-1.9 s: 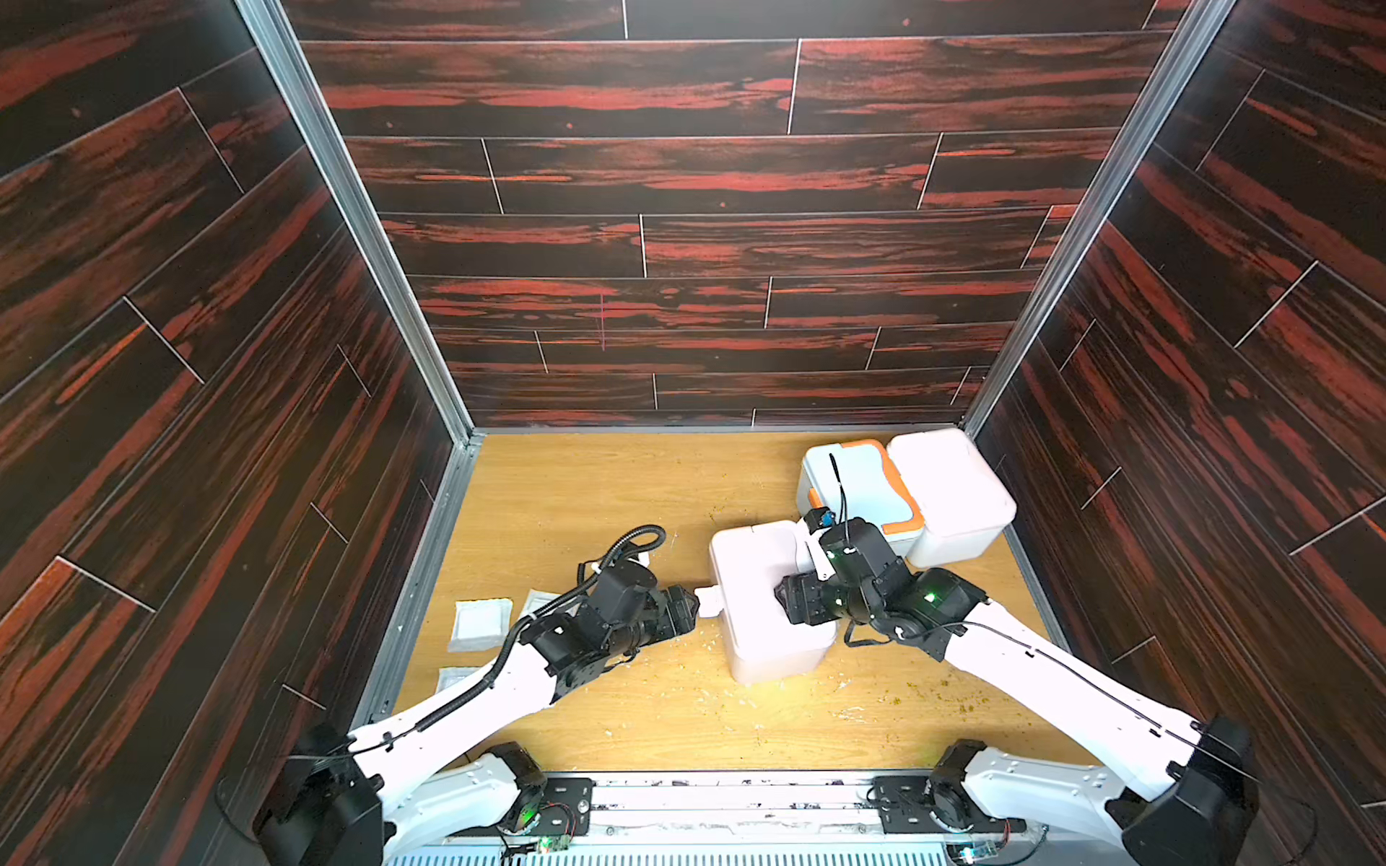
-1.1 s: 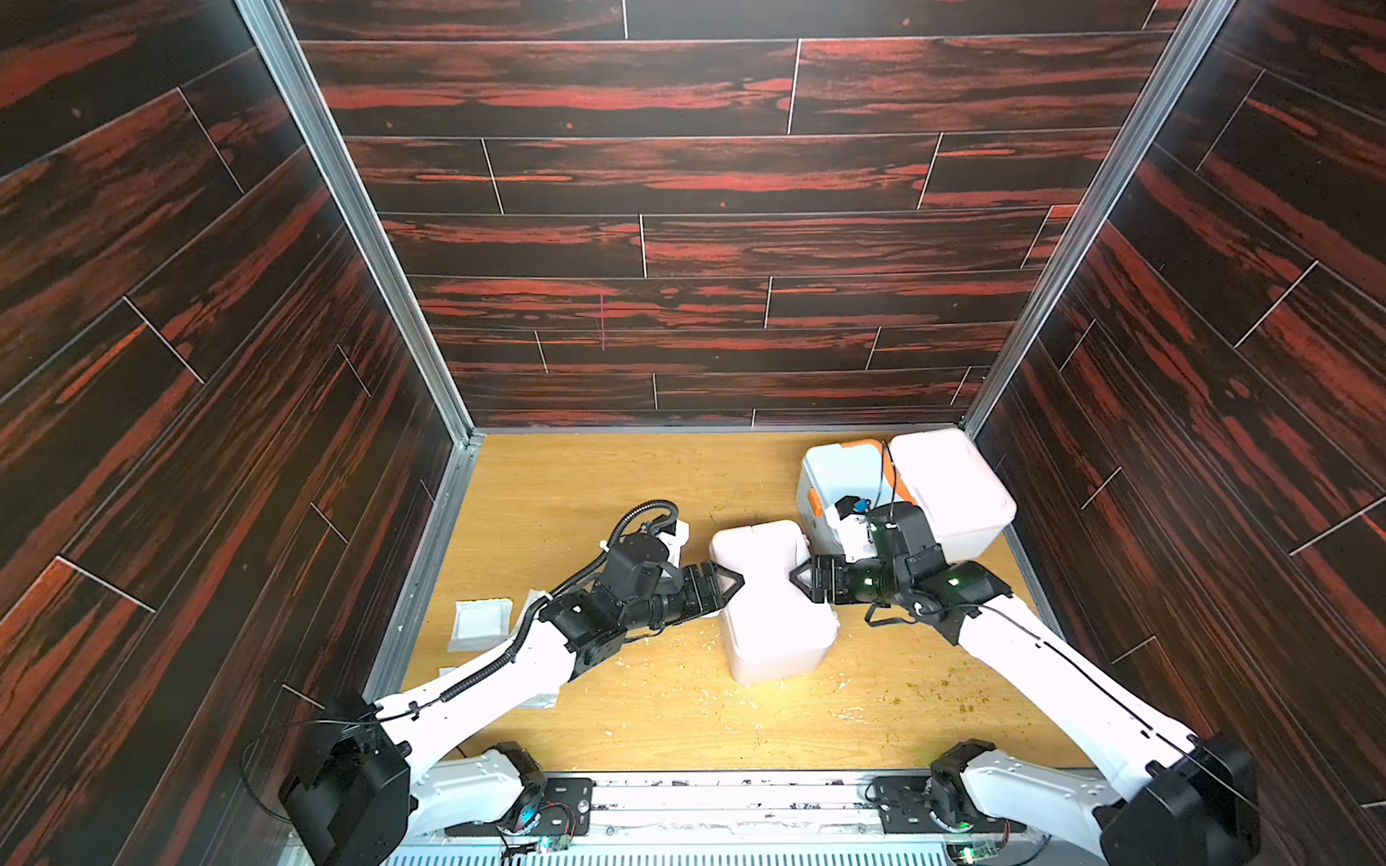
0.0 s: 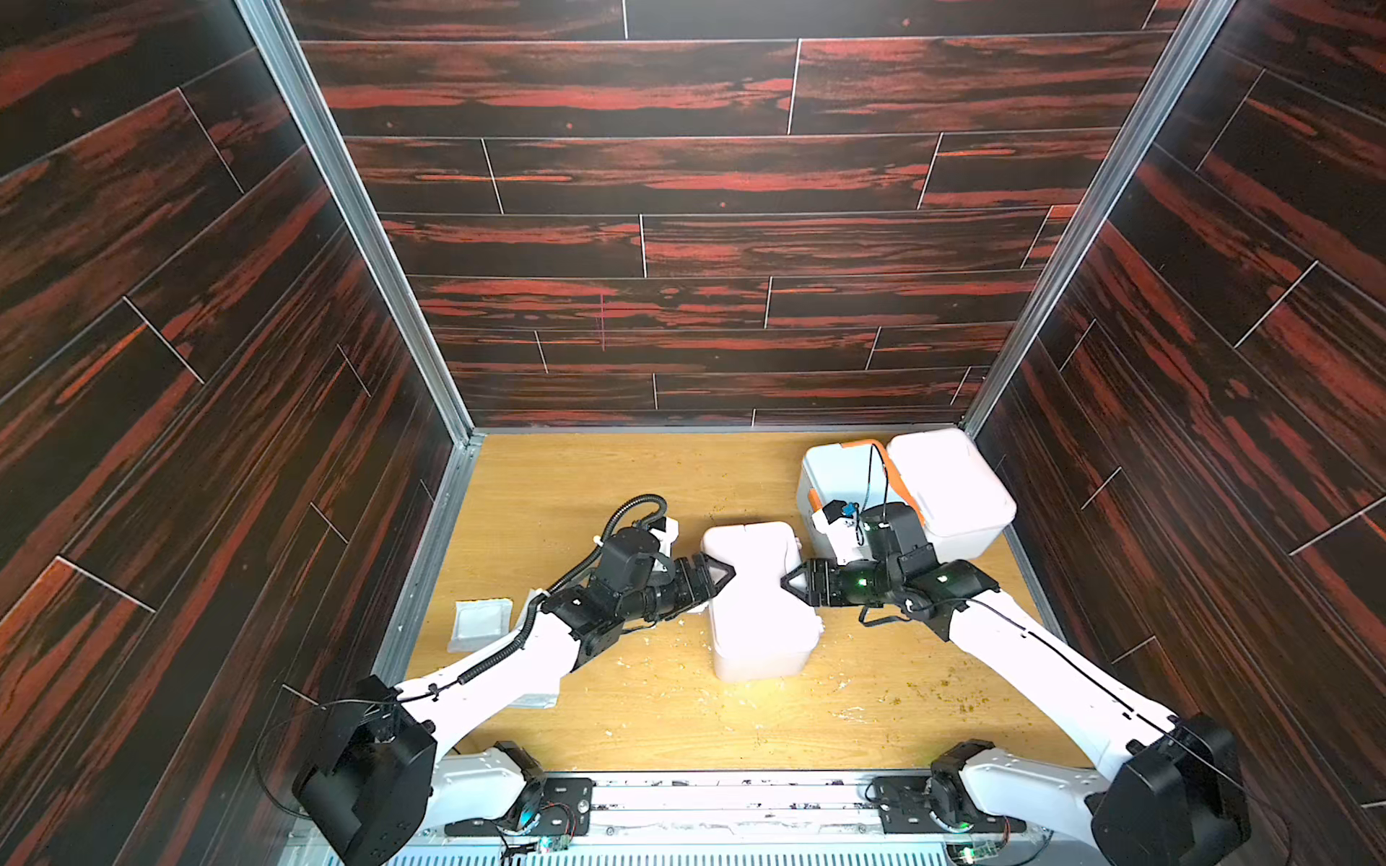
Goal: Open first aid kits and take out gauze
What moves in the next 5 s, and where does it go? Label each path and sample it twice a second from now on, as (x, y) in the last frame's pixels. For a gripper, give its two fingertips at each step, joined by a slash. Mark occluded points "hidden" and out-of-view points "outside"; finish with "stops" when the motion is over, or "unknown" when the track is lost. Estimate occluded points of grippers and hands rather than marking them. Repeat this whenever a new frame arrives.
pink first aid box with hinged lid: (760, 602) (758, 600) (754, 595) (752, 590) (760, 587) (779, 587) (791, 587) stops
robot's left gripper: (705, 589)/(735, 573) (704, 588)/(732, 567) (702, 576)/(719, 548) (714, 566)/(727, 538) (791, 532)/(818, 512) (847, 555)/(890, 548) (784, 544)/(833, 547) (723, 555)/(775, 558) (731, 553)/(774, 557) (729, 543)/(750, 545) (736, 549)/(748, 550)
robot's right gripper: (781, 583)/(806, 583) (779, 582)/(803, 583) (777, 582)/(800, 583) (783, 578)/(816, 579) (846, 547)/(894, 555) (904, 544)/(961, 565) (899, 546)/(956, 558) (871, 554)/(922, 551) (808, 580)/(845, 576) stops

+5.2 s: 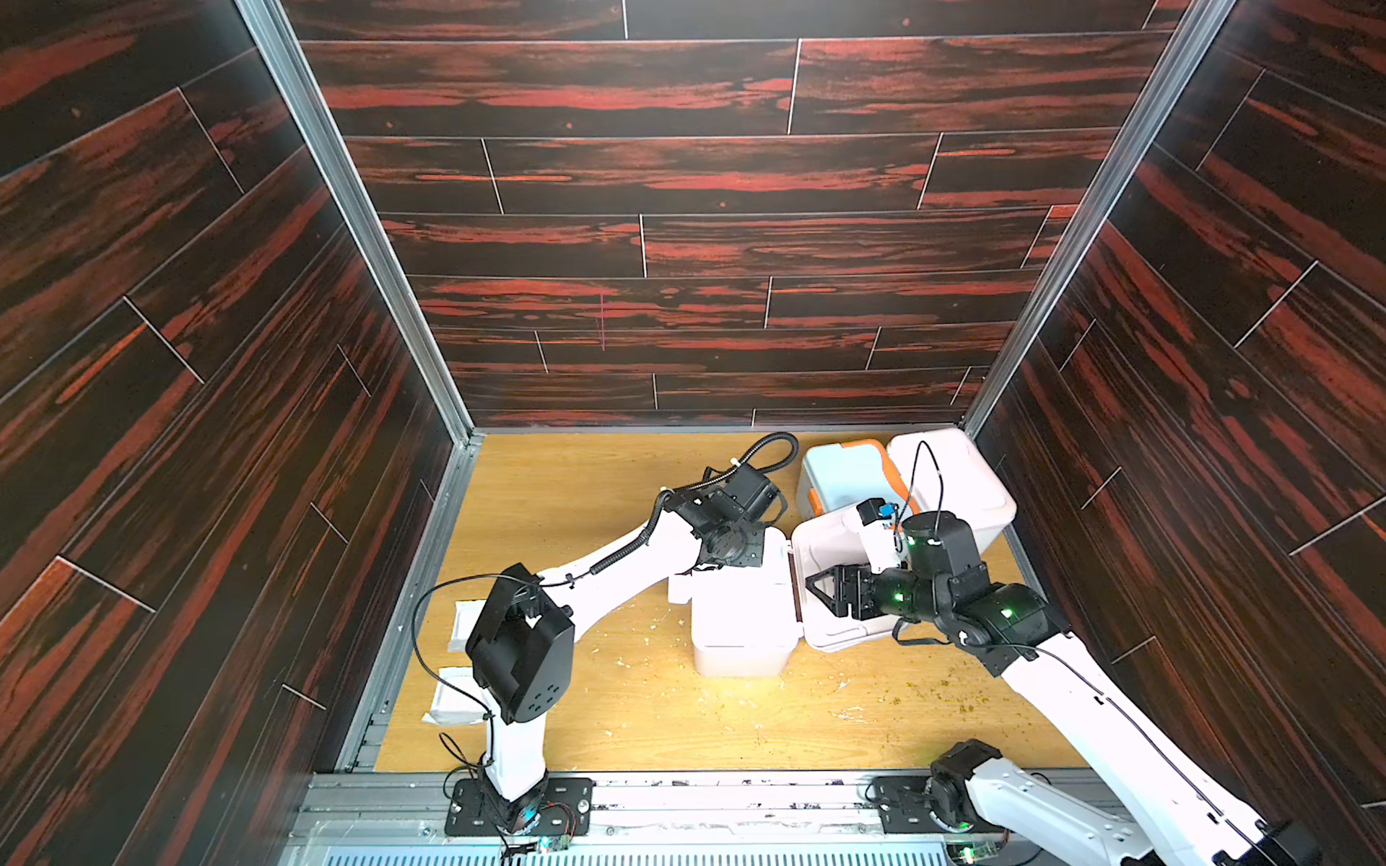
white gauze packet: (741, 556) (737, 550) (706, 542) (644, 560) (612, 589) (606, 615) stops
robot's left gripper: (740, 549)/(743, 549) (742, 536)/(744, 536) (710, 529)/(711, 529) (609, 565)/(609, 564) (593, 602)/(593, 601) (591, 621)/(591, 620) (583, 633)/(584, 632) (583, 645)/(592, 608) (589, 623)/(596, 571) (634, 537)/(670, 501) (712, 545)/(766, 532)
robot's right gripper: (806, 583)/(838, 578) (807, 583)/(837, 578) (795, 585)/(830, 576) (760, 599)/(796, 578) (751, 601)/(788, 580) (751, 602)/(788, 580) (750, 602)/(787, 580) (750, 601)/(788, 579) (751, 598)/(791, 576) (798, 578)/(843, 555) (878, 583)/(925, 567)

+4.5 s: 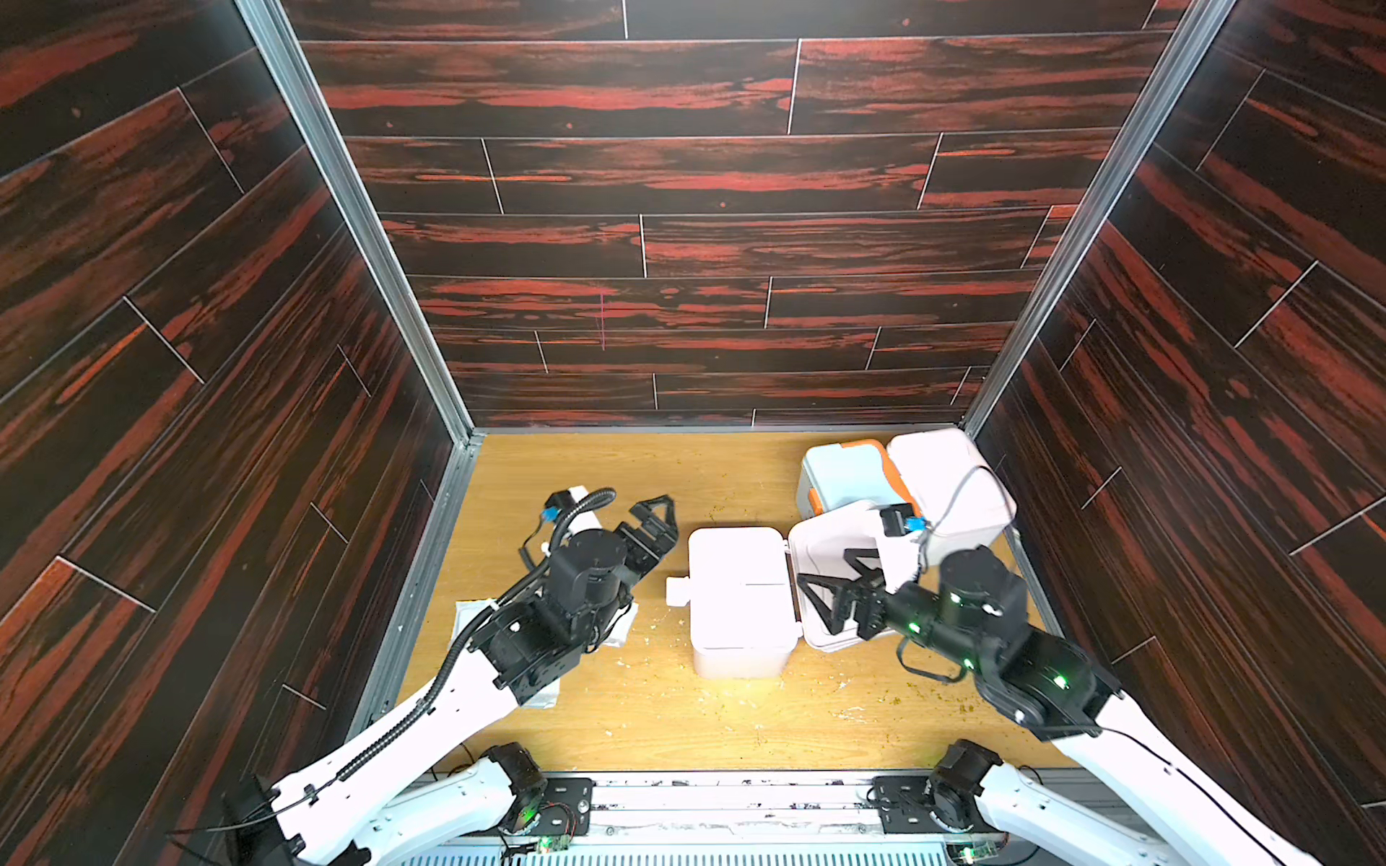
white gauze packet: (743, 613) (743, 613) (743, 613) (743, 613) (743, 613) (743, 610) (740, 589) (727, 561) (695, 551) (661, 559) hidden
robot's left gripper: (634, 537)/(670, 501) (712, 545)/(766, 532) (737, 573)/(788, 577) (735, 588)/(764, 593) (744, 597)/(753, 599) (751, 593)/(752, 593) (758, 555)/(759, 555) (725, 535)/(726, 535) (677, 535)/(678, 535) (618, 552)/(619, 551) (575, 601)/(576, 600)
robot's right gripper: (798, 578)/(843, 555) (878, 583)/(925, 567) (825, 591)/(874, 579) (809, 597)/(857, 585) (808, 597)/(855, 585) (807, 597)/(854, 585) (829, 588)/(875, 576) (822, 583)/(868, 571) (790, 587)/(832, 573) (761, 600)/(797, 576) (751, 603)/(785, 580)

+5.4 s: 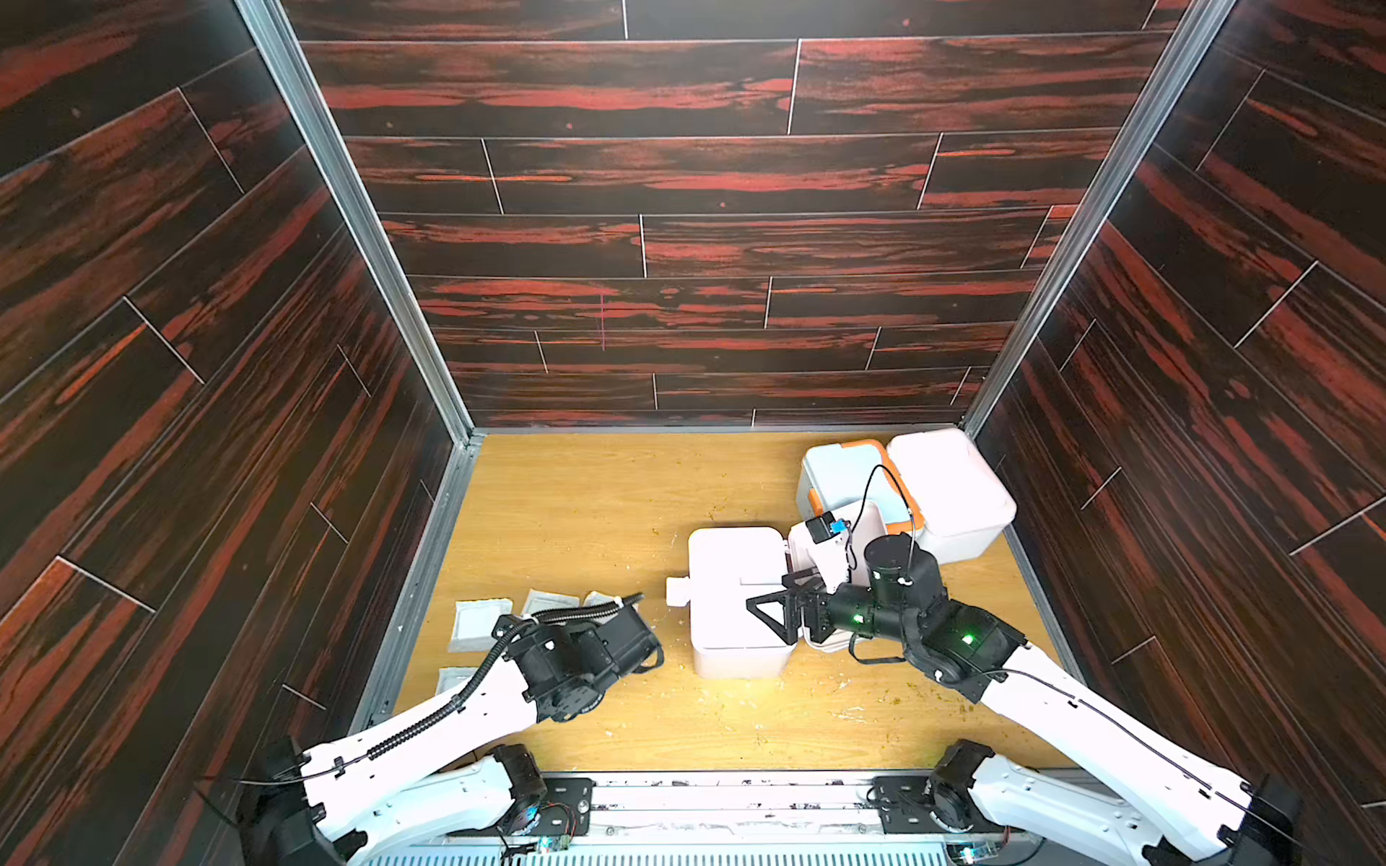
robot's left gripper: (577, 642)/(578, 641) (565, 674)/(566, 673) (572, 687)/(573, 686) (577, 697)/(578, 695) (575, 694)/(575, 692) (569, 690)/(571, 688) (560, 707)/(584, 661) (579, 625)/(604, 572) (639, 553)/(695, 532) (676, 543)/(736, 549) (686, 538)/(745, 554)
robot's right gripper: (747, 604)/(781, 582) (746, 608)/(779, 585) (744, 611)/(777, 588) (744, 611)/(777, 588) (744, 611)/(776, 589) (745, 614)/(777, 591) (747, 611)/(781, 590) (770, 587)/(810, 566) (812, 577)/(856, 560) (814, 568)/(865, 558) (792, 566)/(841, 556)

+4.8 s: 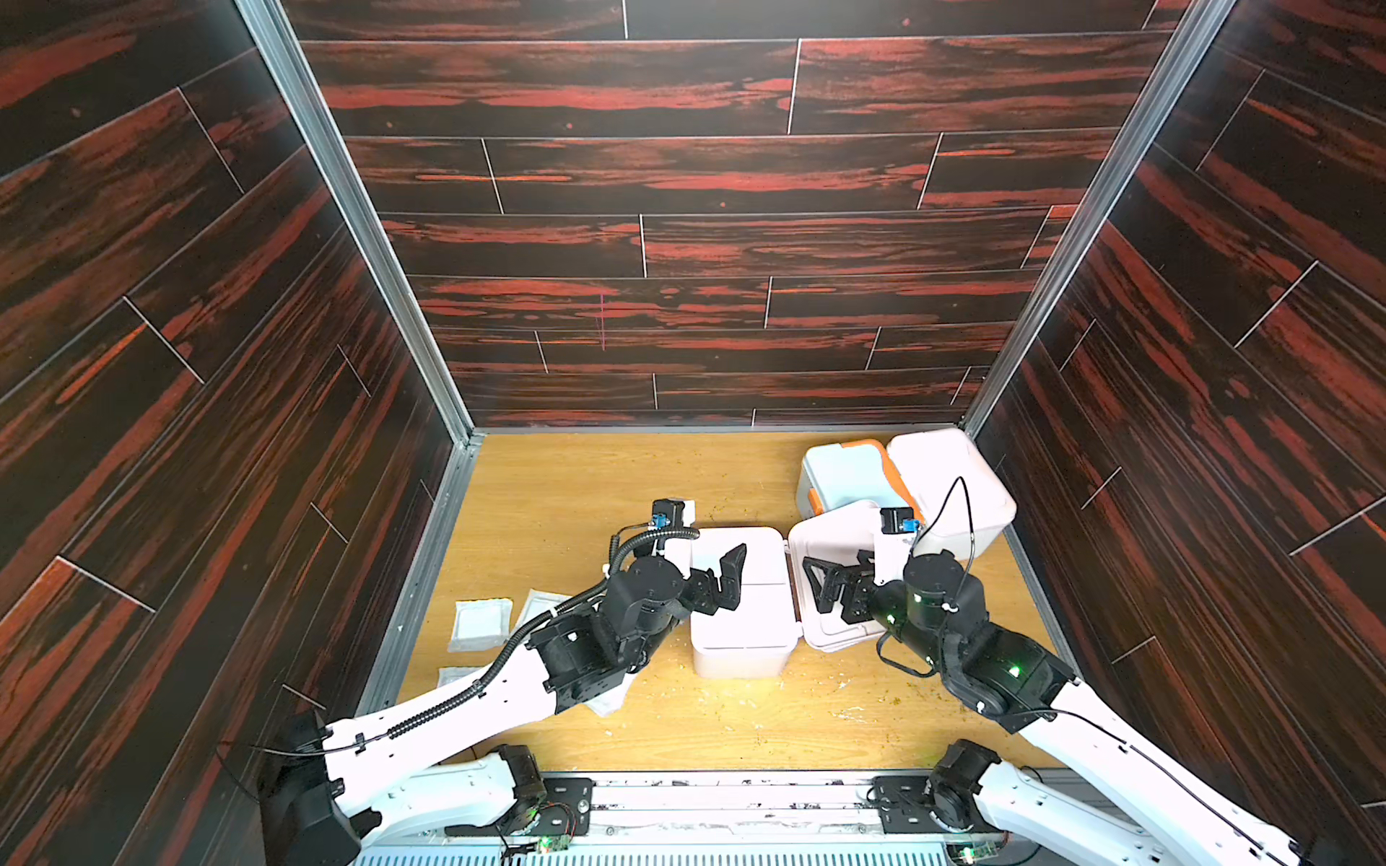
white insert tray: (741, 589) (741, 589) (741, 589) (741, 589) (735, 589) (732, 587) (730, 578) (747, 560) (833, 548) (945, 558) (958, 556)
robot's left gripper: (684, 535)/(744, 548) (674, 552)/(731, 567) (650, 574)/(704, 584) (636, 584)/(689, 591) (647, 593)/(699, 599) (646, 592)/(697, 596) (643, 594)/(694, 598) (637, 584)/(685, 590) (625, 560)/(676, 573) (644, 536)/(702, 557) (697, 543)/(753, 566)
robot's right gripper: (804, 562)/(857, 555) (766, 563)/(808, 551) (721, 562)/(763, 555) (721, 566)/(750, 563) (717, 568)/(735, 566) (724, 564)/(726, 564) (725, 552)/(726, 552) (736, 529)/(738, 529) (817, 503)/(818, 503) (954, 526)/(956, 526) (977, 530)/(979, 530)

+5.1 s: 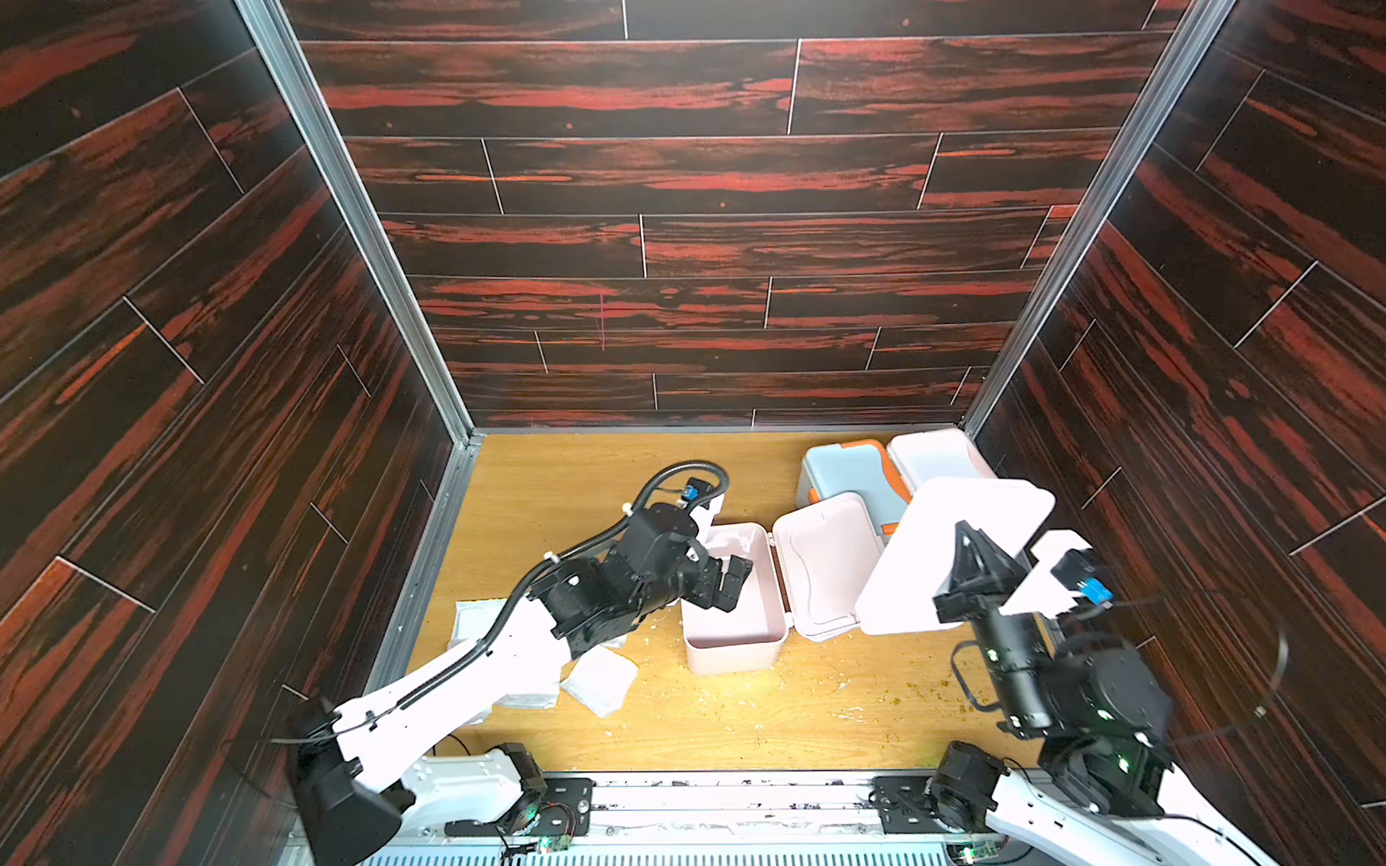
white insert tray: (955, 554) (780, 543) (756, 560) (732, 576) stops
robot's left gripper: (693, 542)/(749, 566) (620, 547)/(680, 555) (602, 559)/(661, 565) (601, 561)/(659, 568) (601, 563)/(659, 570) (600, 562)/(658, 569) (601, 561)/(659, 568) (601, 561)/(659, 568) (620, 563)/(678, 573) (663, 551)/(719, 561) (696, 561)/(751, 568)
robot's right gripper: (955, 522)/(956, 522) (768, 505)/(770, 504) (732, 525)/(733, 525) (726, 549)/(728, 549) (724, 554)/(726, 554) (724, 556)/(726, 556) (724, 553)/(725, 553) (712, 553)/(735, 551) (727, 535)/(777, 531) (815, 526)/(872, 533) (872, 536)/(916, 558)

